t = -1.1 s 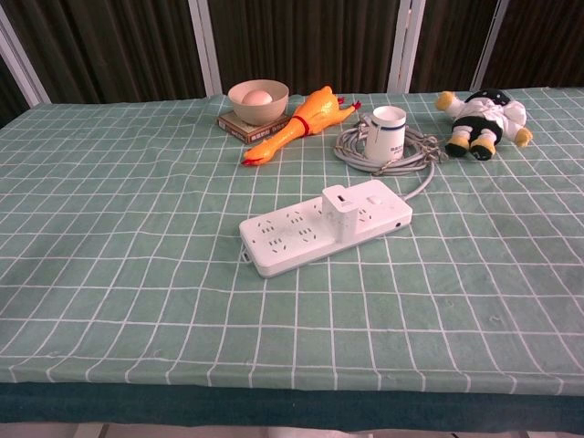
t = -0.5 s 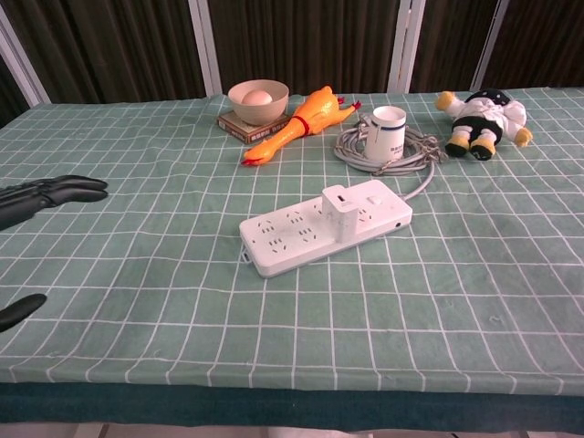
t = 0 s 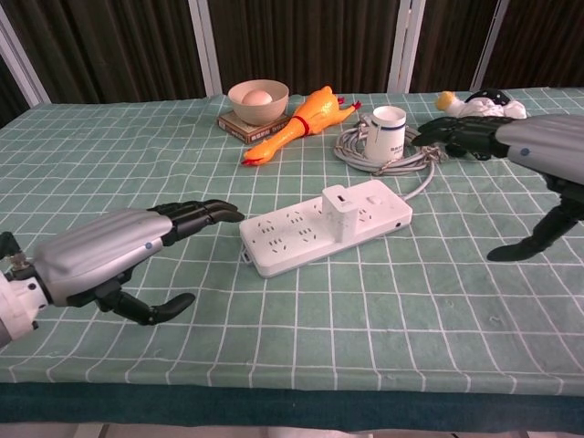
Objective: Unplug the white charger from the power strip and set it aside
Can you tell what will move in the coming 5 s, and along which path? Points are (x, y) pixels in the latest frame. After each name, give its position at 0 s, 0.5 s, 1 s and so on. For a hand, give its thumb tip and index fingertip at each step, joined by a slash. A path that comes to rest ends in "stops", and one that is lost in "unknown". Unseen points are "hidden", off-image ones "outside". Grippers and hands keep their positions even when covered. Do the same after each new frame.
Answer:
left robot hand: (194, 297)/(245, 217) (237, 303)/(284, 229) (251, 317)/(297, 245) (256, 315)/(301, 244) (267, 308)/(308, 240) (269, 306)/(309, 240) (269, 306)/(308, 242) (271, 304)/(309, 242) stops
right robot hand: (487, 256)/(412, 141) (402, 272)/(335, 167) (358, 261)/(297, 162) (345, 267)/(286, 172) (342, 266)/(285, 172) (343, 255)/(297, 184) (348, 242)/(309, 183) (344, 237)/(319, 200) stops

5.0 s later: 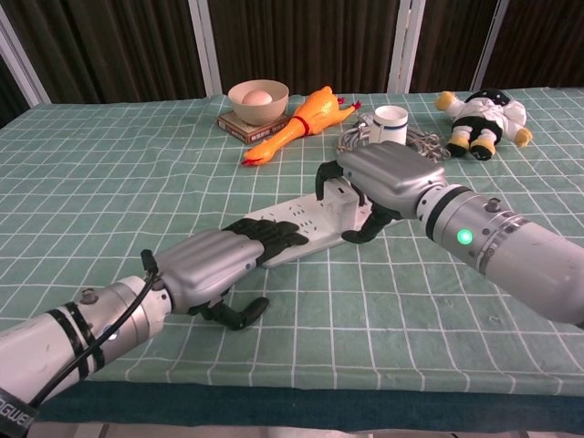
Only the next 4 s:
white charger: (341, 204) (340, 203) (338, 201) (345, 186) (391, 153) (478, 201) (486, 248) (474, 259) (474, 259)
left robot hand: (268, 300)/(308, 240) (267, 301)/(308, 244) (265, 303)/(308, 248) (268, 302)/(310, 244) (263, 287)/(305, 212) (219, 238)/(259, 160) (194, 254)/(236, 180) (124, 249)/(170, 172) (38, 249)/(88, 165)
right robot hand: (342, 235)/(319, 198) (342, 233)/(321, 193) (343, 229)/(323, 185) (350, 217)/(329, 171) (395, 185)/(370, 139) (494, 225)/(450, 191) (521, 254)/(456, 206) (530, 245)/(444, 171) outside

